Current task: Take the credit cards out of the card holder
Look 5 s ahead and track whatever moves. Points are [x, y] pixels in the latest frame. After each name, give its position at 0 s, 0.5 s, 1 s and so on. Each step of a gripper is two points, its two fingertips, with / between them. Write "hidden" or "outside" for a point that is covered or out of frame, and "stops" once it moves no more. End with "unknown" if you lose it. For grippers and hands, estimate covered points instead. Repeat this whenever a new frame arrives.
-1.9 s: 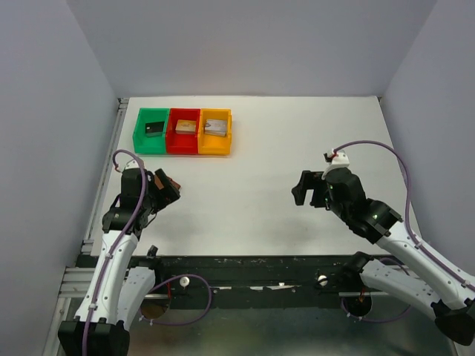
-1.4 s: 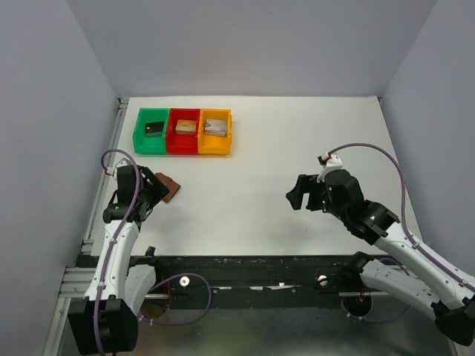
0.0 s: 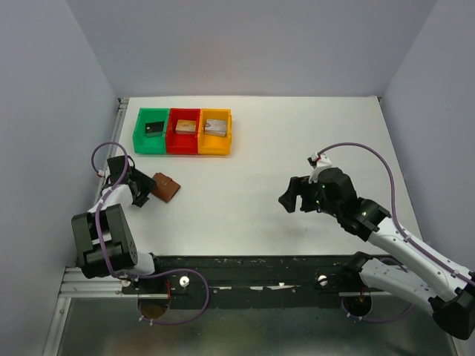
brown leather card holder: [165, 187] [174, 188] [193, 193] [207, 198] [208, 199] [208, 199] [211, 199] stops
robot's left gripper: [147, 196]/[155, 184] [158, 190]/[165, 183] [181, 191]/[189, 186] [191, 185]/[203, 180] [187, 199]/[198, 192] [188, 204]/[198, 199] [196, 206]/[204, 201] [198, 207]/[207, 202] [195, 205]/[204, 200] [194, 206]/[199, 204] [198, 205]/[202, 203]
robot's right gripper: [280, 198]/[299, 195] [281, 199]/[300, 196] [283, 202]/[302, 198] [280, 206]/[298, 202] [244, 204]/[260, 200] [226, 209]/[241, 208] [217, 208]/[232, 208] [213, 205]/[228, 207] [214, 203]/[229, 205] [215, 204]/[229, 205] [213, 205]/[225, 206]

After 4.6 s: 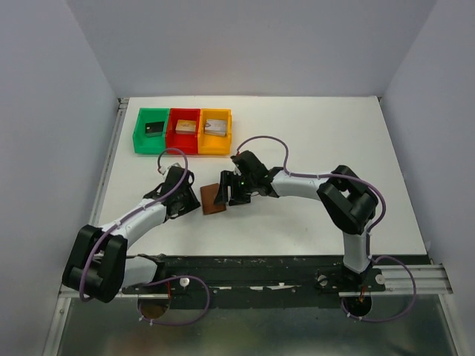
brown leather card holder: [213, 199] [215, 198] [230, 195] [246, 192] [261, 189] [261, 191] [261, 194] [262, 196] [261, 196] [260, 196] [253, 201]
robot's left gripper: [195, 206]/[199, 204] [199, 204]/[202, 203] [200, 203]/[203, 201] [198, 200]/[204, 197] [197, 200]/[203, 197] [194, 203]/[200, 200] [192, 207]/[200, 203] [199, 207]/[209, 202] [208, 207]/[217, 204] stops
robot's right gripper: [215, 204]/[229, 205] [213, 205]/[225, 206] [220, 208]/[223, 208] [233, 203]/[234, 203] [264, 187]/[265, 186] [256, 195]/[257, 195] [249, 201]/[260, 190] [274, 194]/[289, 190] [263, 196]/[277, 196] [259, 191]/[272, 191] [252, 201]/[261, 199]

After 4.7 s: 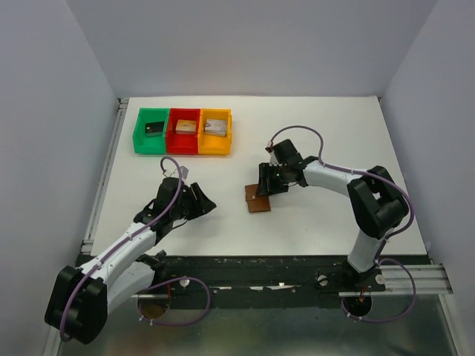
brown leather card holder: [258, 198] [249, 203] [249, 203] [249, 203] [249, 203] [249, 205] [248, 207] [246, 207] [246, 207] [244, 206] [242, 205]
robot's left gripper: [207, 208]/[215, 205] [209, 202]/[217, 199] [230, 176]/[231, 176] [240, 173]/[240, 173] [241, 181]/[241, 181] [240, 192]/[240, 192] [234, 203]/[234, 203] [228, 214]/[228, 214] [219, 181]/[221, 180] [228, 183]/[228, 183] [231, 199]/[231, 199]
robot's right gripper: [257, 194]/[267, 194] [257, 199]/[268, 196] [264, 224]/[268, 223] [263, 231]/[263, 231] [256, 225]/[256, 225] [258, 220]/[258, 220] [264, 214]/[264, 214] [265, 201]/[265, 201] [270, 214]/[277, 214] [262, 217]/[263, 218] [255, 208]/[257, 208]

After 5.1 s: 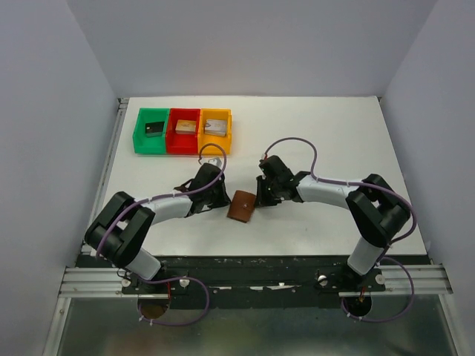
brown leather card holder: [242, 206] [243, 208] [243, 208] [243, 208] [243, 208] [243, 206] [247, 197] [249, 193] [247, 203] [243, 201] [240, 202]
robot's left gripper: [231, 201]/[231, 201] [228, 209]/[228, 209] [201, 207]/[221, 199] [221, 201]/[225, 200] [228, 208]/[228, 208] [229, 211]/[229, 211] [223, 205]/[230, 203] [213, 191]/[227, 190] [229, 191]/[235, 198] [235, 194]/[238, 203] [237, 193]/[237, 198]
robot's right gripper: [255, 205]/[257, 205] [257, 202]/[259, 202] [269, 187]/[292, 183] [254, 208]/[267, 208] [248, 213]/[258, 214] [250, 217]/[252, 217] [256, 214]/[256, 214] [259, 204]/[259, 204] [258, 213]/[258, 213] [255, 211]/[255, 211] [254, 212]/[254, 212]

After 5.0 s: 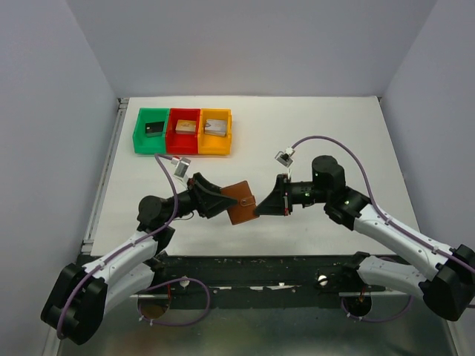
brown leather card holder: [240, 202] [240, 201] [247, 192] [249, 194] [250, 196] [249, 200] [249, 201] [248, 201] [248, 201] [247, 200] [244, 206]
robot's left gripper: [237, 193]/[237, 198] [238, 194]/[238, 194] [245, 183]/[245, 183] [247, 184]/[247, 184] [248, 186]/[248, 186] [247, 191]/[247, 191] [249, 192]/[249, 192] [247, 192]/[247, 192] [246, 192]/[246, 192] [244, 192]/[244, 192] [241, 198]/[241, 198]
robot's right gripper: [254, 212]/[254, 212] [258, 212]/[263, 207] [263, 193]/[276, 185] [258, 194]/[273, 186] [252, 196]/[268, 188] [251, 198]/[263, 191] [255, 196]/[255, 196] [255, 196]/[255, 196] [255, 196]/[255, 196] [263, 194]/[263, 194] [274, 193]/[274, 193]

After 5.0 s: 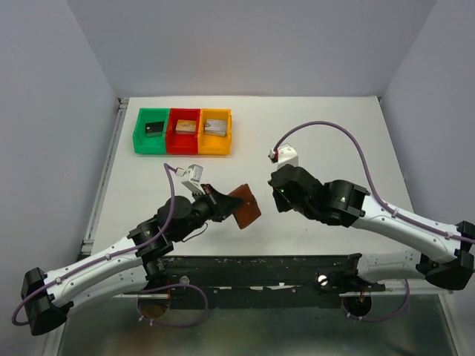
brown leather card holder: [244, 206] [243, 197] [249, 208] [248, 209] [249, 215] [247, 220] [250, 218] [256, 213] [259, 209] [256, 207] [251, 205]
robot's left gripper: [241, 198]/[241, 198] [241, 190]/[241, 190] [248, 202]/[248, 202] [247, 202]/[247, 202] [247, 208]/[247, 208] [245, 213]/[245, 213] [247, 209]/[245, 212] [235, 187]/[239, 201] [240, 191]/[243, 202] [245, 197]/[250, 206] [238, 194]/[244, 200]
robot's right gripper: [274, 193]/[274, 193] [260, 199]/[274, 190] [259, 198]/[271, 190] [266, 204]/[277, 195] [259, 212]/[268, 201] [251, 219]/[255, 213] [253, 218]/[253, 218] [263, 208]/[263, 208] [266, 207]/[266, 207] stops

